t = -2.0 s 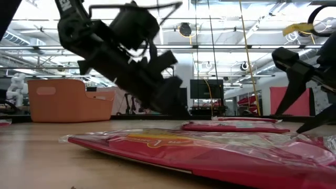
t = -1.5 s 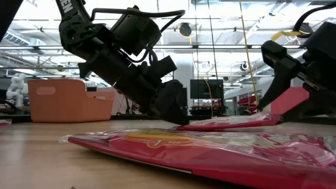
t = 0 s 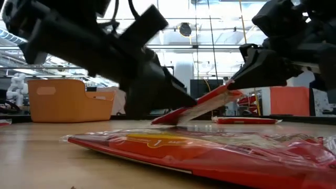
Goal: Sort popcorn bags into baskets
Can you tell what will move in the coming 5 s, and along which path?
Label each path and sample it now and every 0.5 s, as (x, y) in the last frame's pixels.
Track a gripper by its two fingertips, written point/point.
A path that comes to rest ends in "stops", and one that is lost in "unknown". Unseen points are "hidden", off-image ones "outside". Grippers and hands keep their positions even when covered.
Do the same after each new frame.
red popcorn bag: (199, 106) (201, 100) (198, 82) (189, 48) (186, 21) (193, 7) (194, 1) (189, 6) (186, 19) (187, 23) (187, 23)
red popcorn bag: (215, 155) (209, 156) (205, 156) stops
robot's left gripper: (184, 86)/(196, 102) (187, 98)/(192, 107) (190, 91)/(192, 94) (187, 41)/(188, 40) outside outside outside outside outside (184, 7)/outside outside
robot's right gripper: (227, 87)/(227, 87) (219, 82)/(219, 82) (214, 49)/(212, 50) (231, 26)/(227, 32) (227, 8)/(222, 18) outside outside outside (206, 8)/(206, 9) (206, 13)/(206, 13) (206, 10)/(205, 12)

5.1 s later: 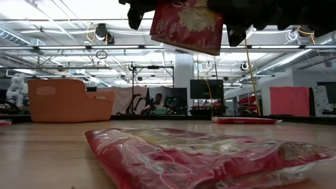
red popcorn bag: (187, 23) (154, 11) (123, 4) (108, 22) (103, 44) (94, 61) (83, 79) (79, 86) (75, 88) (79, 101) (79, 101)
robot's left gripper: outside outside outside (112, 16)/(112, 15) (102, 43)/(104, 43) (95, 58)/(97, 58) (84, 76)/(86, 76) (80, 84)/(83, 84) (73, 86)/(76, 86) (66, 85)/(74, 86) (93, 73)/(98, 72)
robot's right gripper: (207, 5)/(205, 10) outside/(216, 11) (232, 19)/(223, 34) (233, 23)/(223, 37) (237, 33)/(227, 45) (248, 27)/(233, 41) (251, 15)/(234, 30) (251, 15)/(234, 30) (251, 15)/(234, 30) (251, 15)/(234, 30) (243, 24)/(232, 37)

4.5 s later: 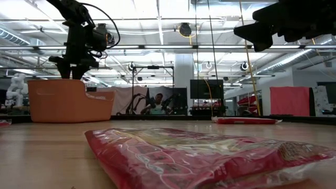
red popcorn bag: (246, 120) (246, 120) (246, 120) (246, 120) (246, 120) (243, 120) (232, 116) (214, 108) (208, 104) (210, 108) (212, 125)
robot's left gripper: (66, 85)/(74, 86) (93, 73)/(98, 72) (124, 43)/(127, 39) (135, 30)/(139, 23) (151, 47)/(156, 39) (151, 48)/(156, 41) (150, 51)/(155, 43) (145, 65)/(151, 58) (158, 70)/(166, 65) (196, 80)/(208, 87) (195, 106)/(199, 109)
robot's right gripper: (251, 15)/(234, 30) (243, 24)/(232, 37) (234, 71)/(234, 70) (240, 93)/(237, 86) (246, 117)/(242, 111) (242, 126)/(241, 124) (225, 120)/(225, 120) (199, 83)/(199, 83) (201, 77)/(201, 77) (201, 78)/(201, 78) (227, 111)/(226, 111)

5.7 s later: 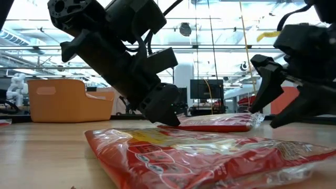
red popcorn bag: (210, 122) (210, 121) (215, 121) (212, 116) (195, 78) (200, 14) hidden hidden hidden hidden hidden
robot's left gripper: (172, 122)/(177, 126) (172, 124)/(176, 128) (172, 123)/(177, 128) (175, 120)/(179, 124) (173, 48)/(179, 44) outside outside outside outside outside outside
robot's right gripper: (270, 123)/(252, 111) (225, 87)/(225, 88) (232, 106)/(233, 117) (232, 112)/(232, 114) (215, 83)/(215, 83) (207, 11)/(207, 11) outside outside outside outside outside

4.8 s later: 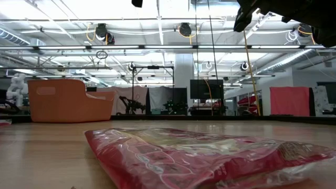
red popcorn bag: hidden hidden hidden hidden (151, 0) (122, 7) (100, 29) (78, 29) (76, 43) (85, 63) (88, 69)
robot's left gripper: outside outside outside outside outside (121, 3)/(122, 2) (103, 29)/(103, 28) (79, 26)/(80, 25) (77, 39)/(78, 38) (86, 59)/(87, 59) (89, 66)/(90, 65)
robot's right gripper: outside outside outside outside outside/(216, 6) (227, 1)/(216, 16) (228, 24)/(217, 33) (225, 29)/(219, 33) (225, 29)/(219, 33) (225, 31)/(219, 35) (226, 44)/(221, 46)

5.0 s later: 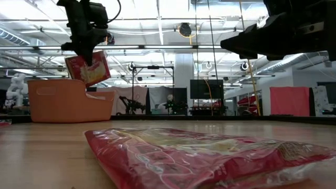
red popcorn bag: (88, 69) (81, 76) (71, 84) (71, 92) (77, 98) stops
robot's left gripper: (89, 66)/(90, 65) (82, 72)/(83, 72) (71, 81)/(73, 80) (61, 83)/(69, 83) (71, 81)/(79, 81) (107, 44)/(112, 41) (120, 29)/(123, 21) (133, 43)/(137, 33) (150, 50)/(156, 38) (158, 68)/(164, 53) (151, 83)/(157, 71)
robot's right gripper: (226, 44)/(221, 46) (226, 43)/(221, 46) (226, 43)/(221, 46) (226, 43)/(221, 46) (226, 43)/(221, 46) (222, 46)/(217, 50) (211, 38)/(204, 45) outside/(269, 13) outside/(276, 72) outside/(298, 79) (297, 155)/(247, 135)

